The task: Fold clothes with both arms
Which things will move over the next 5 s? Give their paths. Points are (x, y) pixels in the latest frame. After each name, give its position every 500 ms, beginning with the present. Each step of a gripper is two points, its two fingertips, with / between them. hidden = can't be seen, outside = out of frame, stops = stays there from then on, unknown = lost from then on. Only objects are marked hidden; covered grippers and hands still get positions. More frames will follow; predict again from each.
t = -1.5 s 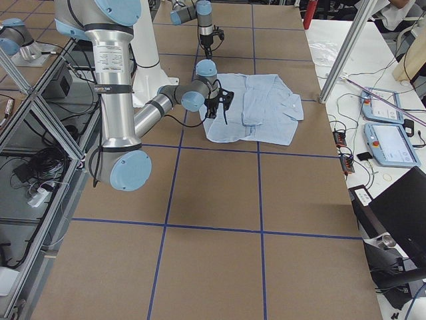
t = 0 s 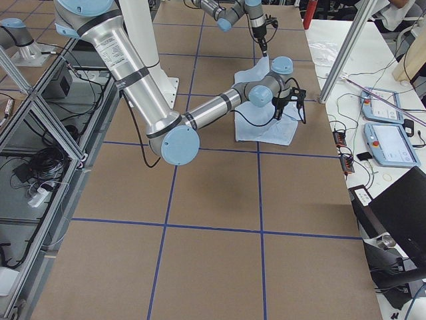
light blue shirt: (268, 105) (268, 107) (268, 108) (268, 109) (268, 109) (268, 109) (268, 109) (267, 109) (261, 111) (233, 117) (206, 124)
robot's left gripper: (264, 57)/(264, 57) (274, 66)/(274, 66) (276, 68)/(276, 68) (275, 66)/(277, 70) (273, 62)/(277, 68) (272, 61)/(276, 66) (271, 61)/(275, 66) (271, 61)/(275, 67) (271, 61)/(275, 67) (268, 60)/(272, 65) (263, 64)/(267, 69)
robot's right gripper: (278, 119)/(278, 119) (282, 124)/(282, 125) (285, 124)/(285, 124) (286, 118)/(283, 126) (270, 119)/(267, 132) (250, 130)/(246, 143) (244, 131)/(241, 143) (241, 137)/(241, 138) (227, 137)/(227, 137) (183, 128)/(183, 128) (153, 110)/(152, 113)

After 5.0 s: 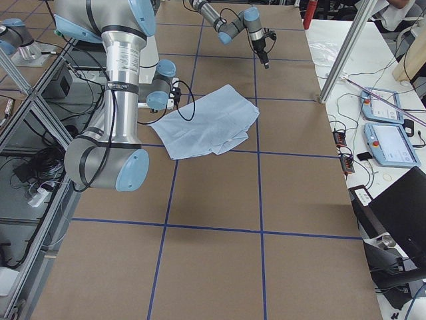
light blue shirt: (205, 124) (205, 124) (205, 124) (205, 124) (205, 124) (205, 124) (211, 119) (217, 115) (231, 109) (242, 105) (246, 104)
robot's left gripper: (263, 64)/(267, 69) (253, 69)/(256, 74) (227, 81)/(231, 86) (220, 86)/(223, 91) (223, 87)/(226, 91) (226, 87)/(228, 90) (228, 88)/(228, 89) (245, 81)/(245, 81) (266, 80)/(267, 80) (283, 81)/(283, 81) (286, 80)/(286, 80)
robot's right gripper: (153, 110)/(153, 112) (179, 93)/(177, 106) (201, 86)/(198, 101) (204, 86)/(200, 102) (204, 87)/(201, 102) (204, 87)/(201, 103) (206, 88)/(202, 104) (209, 89)/(206, 105) (212, 89)/(209, 105) (215, 91)/(211, 106) (216, 92)/(212, 107)

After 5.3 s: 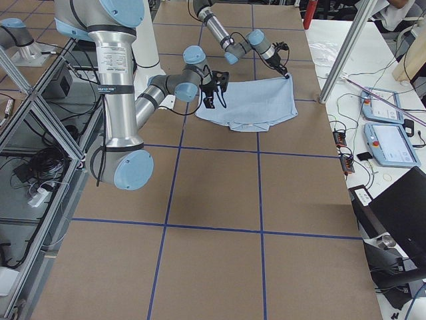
robot's left gripper: (287, 79)/(287, 79) (285, 76)/(289, 78) (274, 73)/(279, 77) (250, 68)/(253, 72) (223, 72)/(228, 76) (211, 78)/(215, 82) (204, 81)/(208, 85) (203, 82)/(206, 86) stops

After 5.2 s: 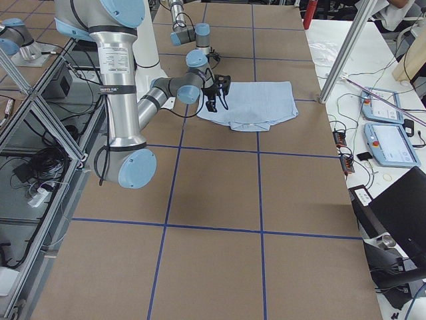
robot's right gripper: (219, 97)/(216, 111) (219, 97)/(215, 112) (211, 99)/(206, 113) (205, 104)/(197, 116) (206, 101)/(196, 110) (204, 103)/(194, 112) (204, 107)/(193, 115) (204, 110)/(193, 118) (203, 111)/(193, 118) (201, 112)/(196, 115) (199, 110)/(199, 110)

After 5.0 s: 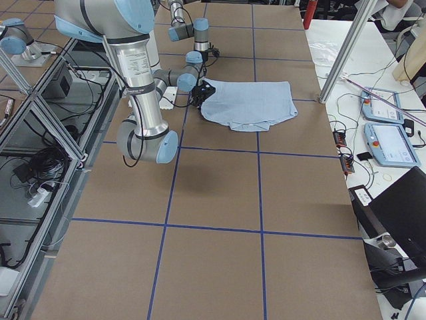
light blue shirt: (248, 104) (237, 101) (226, 97) (218, 95) (223, 96) (227, 98) (231, 99) (234, 99) (236, 100) stops
robot's left gripper: (202, 83)/(202, 83) (201, 81)/(201, 81) (191, 68)/(191, 68) (182, 56)/(182, 56) (196, 60)/(196, 60) (222, 58)/(222, 58) (241, 66)/(241, 66) (244, 69)/(244, 69) (248, 74)/(248, 74) (249, 76)/(249, 76) (250, 75)/(252, 77)
robot's right gripper: (199, 110)/(199, 110) (199, 99)/(198, 99) (189, 88)/(189, 88) (180, 80)/(180, 80) (199, 84)/(199, 84) (218, 84)/(218, 84) (233, 87)/(233, 87) (249, 92)/(248, 92) (258, 93)/(257, 93) (260, 98)/(260, 98) (260, 98)/(259, 100)

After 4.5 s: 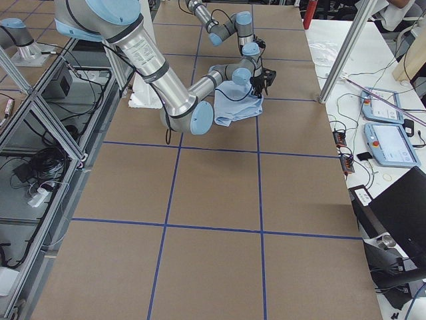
robot's left gripper: (249, 76)/(249, 76) (250, 76)/(251, 77) (257, 65)/(263, 68) (261, 51)/(266, 55) (262, 26)/(261, 31) (252, 4)/(250, 10) (247, 1)/(245, 7) outside/(242, 4) outside stops
robot's right gripper: (260, 98)/(260, 98) (260, 98)/(259, 99) (265, 94)/(260, 104) (273, 98)/(269, 110) (279, 128)/(281, 142) (263, 176)/(270, 194) (250, 198)/(258, 218) (244, 202)/(247, 225) (239, 199)/(238, 224) (238, 191)/(232, 214) (236, 196)/(229, 220)

